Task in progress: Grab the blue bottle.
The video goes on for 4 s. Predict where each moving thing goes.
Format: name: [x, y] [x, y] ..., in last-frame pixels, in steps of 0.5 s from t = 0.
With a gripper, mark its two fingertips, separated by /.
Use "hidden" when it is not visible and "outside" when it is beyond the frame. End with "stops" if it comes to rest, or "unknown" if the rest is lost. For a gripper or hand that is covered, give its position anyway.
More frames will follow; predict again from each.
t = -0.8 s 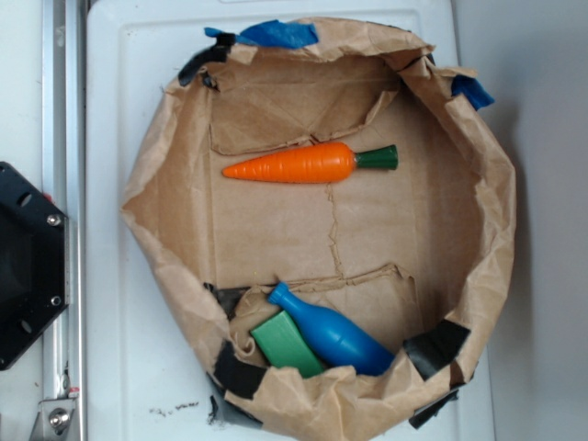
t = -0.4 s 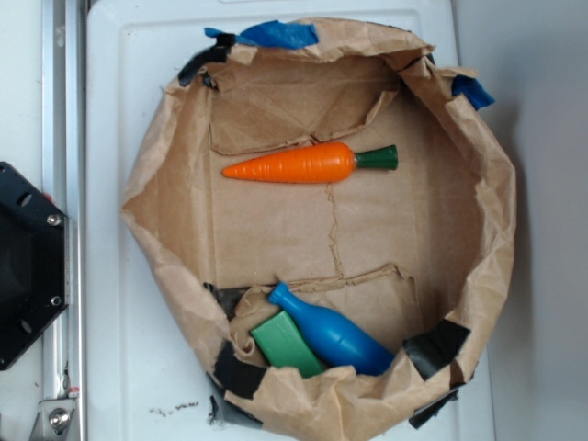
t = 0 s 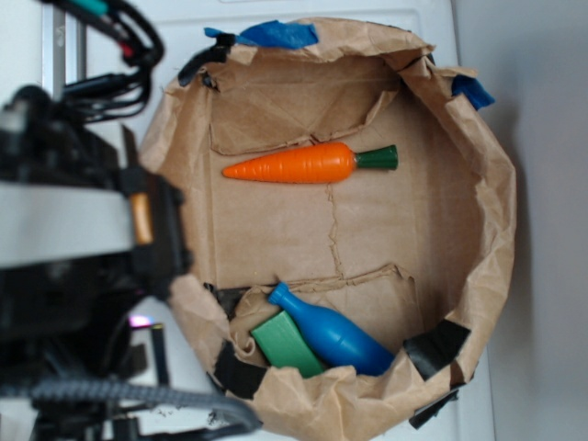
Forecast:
blue plastic bottle: [336, 337] [336, 337] [336, 337] [336, 337] [336, 337] [345, 337] [360, 336] [357, 289] [343, 214]
robot's right gripper: [136, 181]/[157, 323] [221, 176]/[241, 310] [288, 152]/[284, 276] [318, 155]/[294, 246] [329, 218]/[303, 303] [353, 263]/[324, 340] [370, 277]/[346, 344] [368, 264]/[349, 322] [305, 158]/[305, 231]

